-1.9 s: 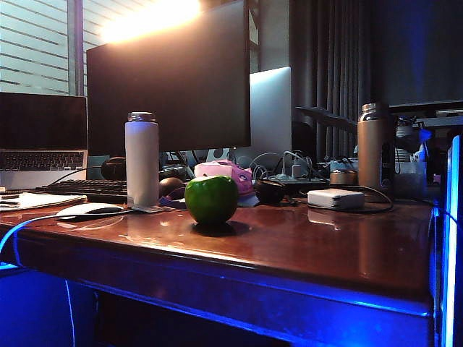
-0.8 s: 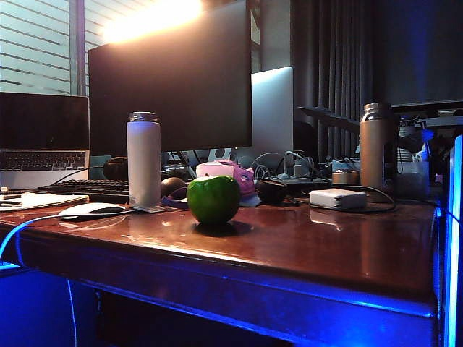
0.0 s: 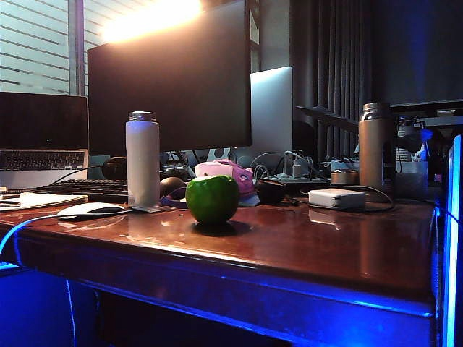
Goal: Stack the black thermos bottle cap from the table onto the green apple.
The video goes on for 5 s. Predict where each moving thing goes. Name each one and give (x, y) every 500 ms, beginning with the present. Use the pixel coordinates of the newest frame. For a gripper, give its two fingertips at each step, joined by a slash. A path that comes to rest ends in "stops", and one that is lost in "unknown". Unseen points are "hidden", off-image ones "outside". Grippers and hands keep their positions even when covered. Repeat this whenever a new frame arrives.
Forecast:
black thermos bottle cap: (270, 192) (270, 192) (270, 192) (270, 192) (270, 192) (270, 192) (270, 192) (271, 191) (272, 191) (273, 174) (276, 143)
robot's right gripper: outside (373, 71)/(374, 72) (341, 66)/(342, 66) (289, 113)/(289, 113) (279, 162)/(285, 161) (258, 180)/(288, 172) (252, 179)/(279, 172) (253, 192)/(282, 186) (254, 193)/(283, 188) (258, 193)/(279, 189) (260, 150)/(282, 148)

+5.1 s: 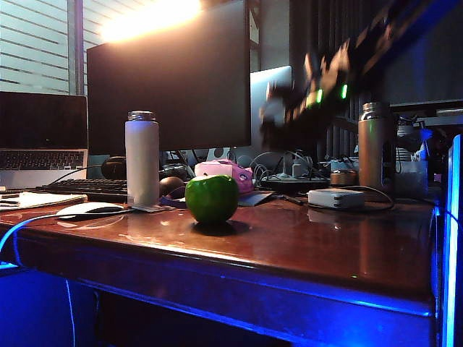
black thermos bottle cap: (276, 137) (283, 68) (273, 16) (247, 50) (227, 99) (221, 122) (213, 140) (213, 157) stops
robot's right gripper: (260, 142)/(282, 141) (258, 72)/(279, 76) (245, 7)/(267, 19) (218, 9)/(240, 24) (197, 97)/(218, 105) (187, 119)/(209, 125) (178, 142)/(199, 144) (178, 163)/(199, 162) (179, 166)/(199, 164) (174, 168)/(201, 167) (172, 167)/(201, 166)

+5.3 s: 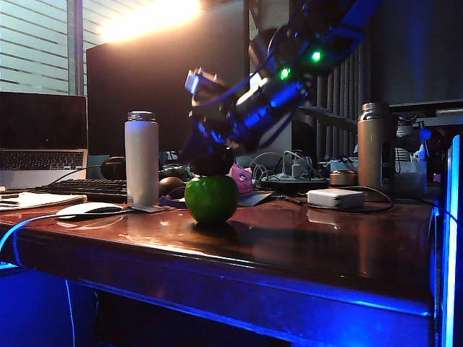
robot's right gripper: (172, 159)/(201, 158) (174, 86)/(204, 89) outside outside outside outside outside outside outside stops

